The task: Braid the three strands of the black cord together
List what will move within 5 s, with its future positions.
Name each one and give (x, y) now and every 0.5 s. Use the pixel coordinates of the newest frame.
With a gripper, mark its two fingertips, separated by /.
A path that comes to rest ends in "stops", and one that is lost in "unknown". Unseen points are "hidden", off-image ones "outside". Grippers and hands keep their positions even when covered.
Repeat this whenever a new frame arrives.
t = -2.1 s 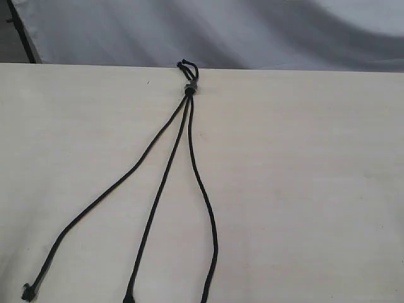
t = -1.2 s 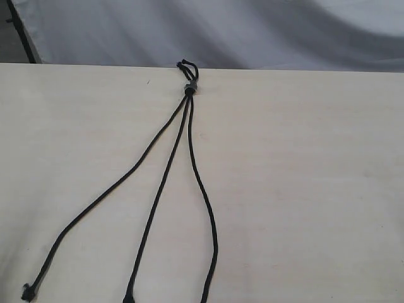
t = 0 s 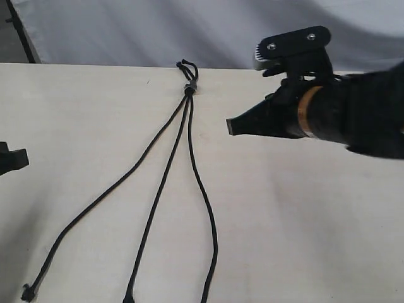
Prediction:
black three-strand cord: (158, 189) (158, 189) (158, 189) (166, 178) (184, 167) (194, 167) (194, 172) (194, 173) (186, 165) (171, 153) (164, 154)
robot's left gripper: (5, 144)/(6, 144) (11, 146)/(11, 146) (11, 147)/(11, 147) (11, 147)/(11, 147) (11, 147)/(11, 147) (11, 147)/(11, 147) (40, 166)/(41, 166) (207, 222)/(233, 242) (204, 235)/(205, 236) (68, 126)/(69, 127) (49, 155)/(51, 156)
robot's right gripper: (282, 105)/(282, 105) (196, 182)/(196, 182) (138, 237)/(163, 223) (174, 201)/(176, 200) (352, 94)/(353, 93) (347, 163)/(348, 163) (317, 158)/(350, 155) (306, 133)/(338, 129) (305, 131)/(336, 127) stops

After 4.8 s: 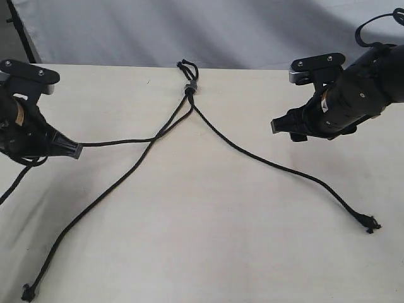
black three-strand cord: (163, 151) (164, 157) (193, 170) (197, 170) (187, 169) (184, 170) (187, 170) (197, 161) (201, 158) (185, 166) (172, 168)
robot's left gripper: (46, 143)/(47, 144) (59, 182)/(60, 182) (140, 224)/(141, 224) (132, 211)/(133, 212) (44, 174)/(45, 175) (59, 180)/(60, 180) (63, 191)/(64, 191) stops
robot's right gripper: (304, 130)/(335, 126) (304, 130)/(335, 126) (302, 127)/(333, 124) (302, 127)/(333, 124) (278, 133)/(309, 128) (185, 200)/(215, 184) (181, 236)/(197, 226) (260, 156)/(261, 154) (328, 181)/(330, 180) (216, 249)/(218, 248) (265, 167)/(266, 167)

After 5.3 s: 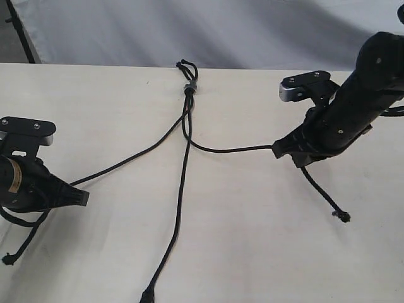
black three-strand cord: (180, 163) (180, 168) (179, 169) (179, 169) (171, 165) (160, 160) (166, 166) (172, 172) (177, 177) (178, 177) (183, 174)
robot's left gripper: (63, 191)/(64, 191) (52, 189)/(76, 193) (107, 187)/(137, 199) (171, 203)/(197, 227) (172, 221)/(174, 222) (77, 157)/(78, 158) (75, 181)/(76, 182) (173, 219)/(174, 220) (102, 181)/(103, 182) stops
robot's right gripper: (307, 155)/(309, 155) (305, 187)/(306, 187) (291, 183)/(322, 179) (294, 171)/(327, 167) (294, 171)/(327, 167) (294, 171)/(327, 167) (293, 172)/(326, 167) (292, 172)/(324, 167) (194, 208)/(224, 189) (178, 251)/(199, 232) (210, 197)/(211, 195)

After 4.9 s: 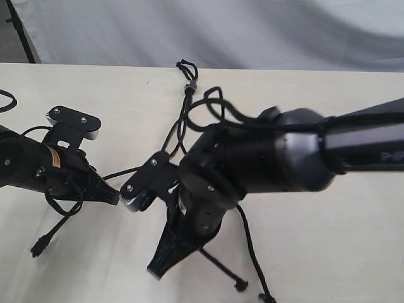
black three-strand cord: (181, 176) (193, 164) (197, 165) (197, 166) (197, 166) (197, 166) (196, 166) (184, 161) (171, 161) (174, 167) (189, 174)
robot's left gripper: (102, 181)/(103, 182) (102, 181)/(103, 182) (102, 181)/(103, 182) (89, 179)/(115, 189) (143, 176)/(175, 193) (256, 199)/(292, 222) (261, 204)/(295, 227) (219, 200)/(220, 201) (115, 152)/(116, 153) (164, 218)/(165, 219) (161, 189)/(162, 190)
robot's right gripper: (199, 221)/(200, 219) (283, 158)/(284, 157) (303, 184)/(304, 183) (303, 185)/(306, 184) (291, 167)/(321, 150) (351, 115)/(391, 110) (348, 106)/(386, 105) stops

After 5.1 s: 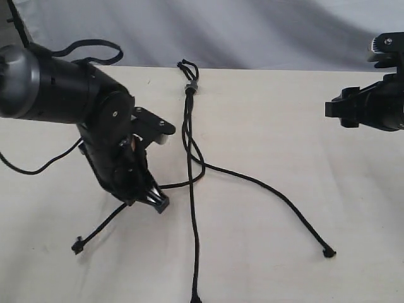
black three-strand cord: (192, 175) (184, 177) (188, 174) (191, 171) (194, 169) (196, 169) (174, 181) (189, 176) (202, 176) (202, 177) (197, 176)
robot's left gripper: (143, 193)/(144, 193) (129, 202)/(131, 203) (128, 195)/(138, 202) (128, 195)/(138, 202) (128, 195)/(138, 202) (128, 195)/(138, 202) (129, 195)/(139, 202) (129, 195)/(139, 202) (122, 190)/(148, 206) (223, 207)/(251, 235) (251, 233)/(277, 261)
robot's right gripper: (347, 104)/(385, 103) (293, 120)/(329, 115) (187, 247)/(222, 222) (186, 272)/(198, 261) (277, 169)/(278, 167) (302, 188)/(303, 188) (239, 266)/(240, 264) (305, 173)/(307, 172) (300, 199)/(328, 189) (329, 148)/(368, 143) (325, 144)/(362, 140)

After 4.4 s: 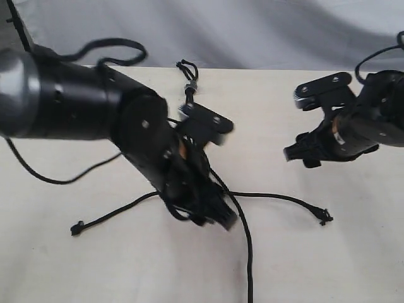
black three-strand cord: (203, 177) (198, 176) (193, 176) (174, 169) (173, 176) (178, 182) (183, 189) (186, 191) stops
robot's left gripper: (197, 190)/(225, 213) (253, 234)/(280, 263) (237, 237)/(238, 239) (165, 159)/(165, 161) (149, 198)/(150, 199) (175, 240)/(176, 242) (162, 224)/(163, 225) stops
robot's right gripper: (317, 152)/(354, 143) (325, 144)/(363, 141) (323, 142)/(360, 139) (322, 142)/(359, 138) (315, 140)/(352, 137) (313, 141)/(349, 138) (309, 140)/(345, 137) (280, 168)/(319, 154) (216, 255)/(238, 239) (202, 284)/(228, 263) (213, 266)/(214, 265)

